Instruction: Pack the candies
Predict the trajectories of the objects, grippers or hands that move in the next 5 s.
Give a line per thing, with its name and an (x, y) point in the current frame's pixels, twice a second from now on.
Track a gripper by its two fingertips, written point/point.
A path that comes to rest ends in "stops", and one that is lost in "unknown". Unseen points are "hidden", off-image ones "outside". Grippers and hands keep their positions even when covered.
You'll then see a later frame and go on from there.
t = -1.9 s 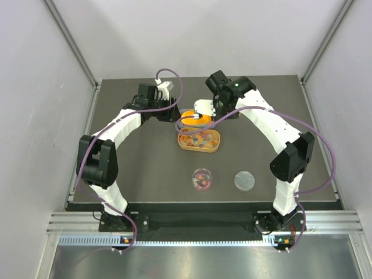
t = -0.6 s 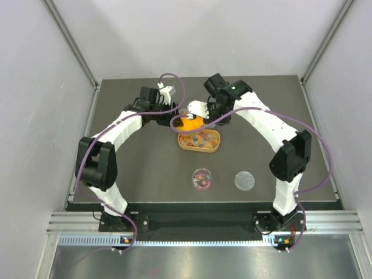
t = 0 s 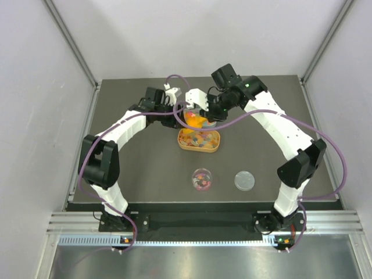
orange plastic scoop: (201, 119) (200, 120) (228, 131) (225, 131) (219, 130) (218, 130) (217, 131) (215, 133) (212, 140) (209, 141) (207, 141)
robot's left gripper: (179, 124)/(187, 126) (179, 124)/(187, 126) (165, 115)/(175, 117) (163, 129)/(173, 130) (159, 140)/(169, 140) (161, 142)/(171, 141) (165, 142)/(175, 142) (169, 143)/(178, 143) (170, 143)/(180, 144) (171, 143)/(180, 144) (167, 137)/(177, 138)
robot's right gripper: (209, 120)/(209, 116) (206, 121)/(206, 116) (235, 132)/(235, 128) (235, 133)/(236, 129) (233, 131)/(234, 127) (236, 128)/(236, 124) (236, 127)/(236, 123) (232, 131)/(231, 127) (231, 142)/(230, 138) (228, 142)/(228, 139) (230, 150)/(230, 147)

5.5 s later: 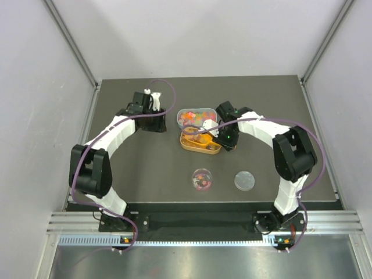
orange plastic scoop: (205, 141) (207, 142) (212, 144) (223, 161) (228, 162) (227, 167) (225, 169) (222, 166) (218, 166) (217, 166) (211, 156)
robot's left gripper: (156, 129)/(166, 130) (146, 124)/(156, 126) (140, 120)/(151, 122) (137, 118)/(148, 120) (138, 122)/(149, 124) (137, 122)/(148, 124) (136, 122)/(147, 123) (136, 123)/(147, 123) (134, 123)/(146, 123) (135, 123)/(146, 123) (137, 122)/(148, 121)
robot's right gripper: (228, 149)/(229, 146) (228, 151)/(229, 147) (240, 147)/(240, 143) (253, 164)/(252, 160) (259, 154)/(257, 150) (256, 154)/(253, 150) (251, 152)/(248, 148) (248, 149)/(245, 145) (243, 147)/(240, 143) (242, 146)/(239, 142) (238, 139)/(235, 135)

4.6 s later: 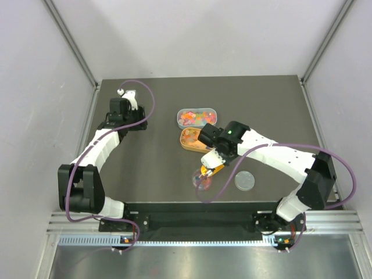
orange plastic scoop: (217, 166) (211, 155) (221, 127) (226, 108) (230, 104) (229, 101) (227, 97) (228, 95) (227, 97) stops
small yellow candy: hidden (182, 173) (173, 176) stops
robot's left gripper: (135, 123)/(146, 123) (138, 121)/(149, 120) (147, 109)/(156, 108) (160, 114)/(169, 113) (170, 114)/(179, 114) (171, 112)/(179, 112) (177, 109)/(184, 109) (181, 114)/(188, 115) (186, 115)/(192, 117) (185, 118)/(190, 120) (183, 119)/(189, 124)
robot's right gripper: (242, 145)/(239, 142) (237, 138)/(234, 134) (251, 117)/(250, 112) (249, 99)/(247, 95) (251, 90)/(249, 87) (247, 85)/(244, 82) (247, 87)/(245, 83) (250, 88)/(249, 84) (249, 92)/(249, 88) (250, 95)/(250, 91) (252, 96)/(251, 92)

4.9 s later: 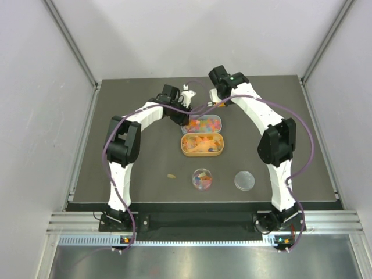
orange plastic scoop: (227, 100) (222, 99) (217, 99) (215, 101) (213, 101) (212, 100) (214, 101) (226, 118) (224, 119) (224, 115) (221, 117)
robot's left gripper: (184, 120)/(189, 124) (188, 100)/(191, 103) (197, 102)/(197, 102) (200, 100)/(200, 100) (200, 98)/(200, 98) (204, 102)/(204, 102) (207, 101)/(207, 101) (177, 93)/(180, 94) (172, 114)/(175, 115) (173, 126)/(175, 126) (178, 129)/(180, 129)
robot's right gripper: (252, 96)/(251, 92) (251, 95)/(251, 91) (244, 99)/(244, 95) (244, 100)/(244, 95) (244, 99)/(244, 95) (232, 100)/(231, 95) (221, 98)/(221, 93) (232, 117)/(232, 113) (231, 117)/(230, 113) (235, 113)/(235, 109) (237, 112)/(236, 108)

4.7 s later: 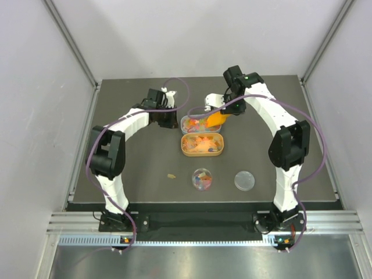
orange plastic scoop: (223, 116) (220, 118) (218, 120) (216, 122) (214, 122) (211, 122) (209, 124) (207, 123) (206, 121) (212, 126) (219, 143)
robot's left gripper: (176, 127)/(178, 127) (178, 127)/(180, 128) (178, 126)/(180, 126) (180, 126)/(182, 126) (181, 127)/(183, 127) (181, 129)/(183, 129) (181, 129)/(183, 129) (177, 125)/(179, 125) (166, 116)/(168, 116) (159, 114)/(162, 115) (155, 114)/(158, 115)
robot's right gripper: (237, 114)/(236, 110) (237, 112)/(236, 108) (235, 118)/(234, 114) (238, 117)/(237, 113) (236, 121)/(235, 117) (233, 124)/(233, 120) (231, 128)/(231, 124) (232, 130)/(232, 127) (230, 131)/(230, 127) (234, 123)/(235, 120) (252, 150)/(251, 146)

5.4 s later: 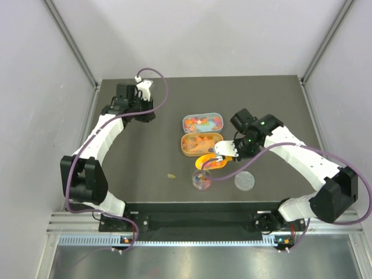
orange plastic scoop: (217, 160) (206, 172) (209, 172) (216, 170) (219, 165) (219, 164) (217, 164) (214, 164) (213, 161) (213, 157) (253, 126)
robot's left gripper: (152, 116)/(155, 116) (146, 122)/(149, 123) (144, 122)/(147, 123) (144, 123)/(148, 123) (145, 123)/(148, 124) (146, 123)/(149, 123) (146, 125)/(149, 126) (146, 124)/(149, 125) (147, 122)/(150, 123) (147, 117)/(150, 117) (147, 118)/(152, 118)
robot's right gripper: (248, 156)/(247, 152) (236, 167)/(235, 163) (233, 166)/(231, 162) (248, 157)/(246, 153) (250, 147)/(248, 143) (250, 147)/(247, 143) (246, 147)/(244, 143) (245, 143)/(242, 140) (244, 141)/(241, 137) (247, 136)/(244, 132) (276, 139)/(278, 136)

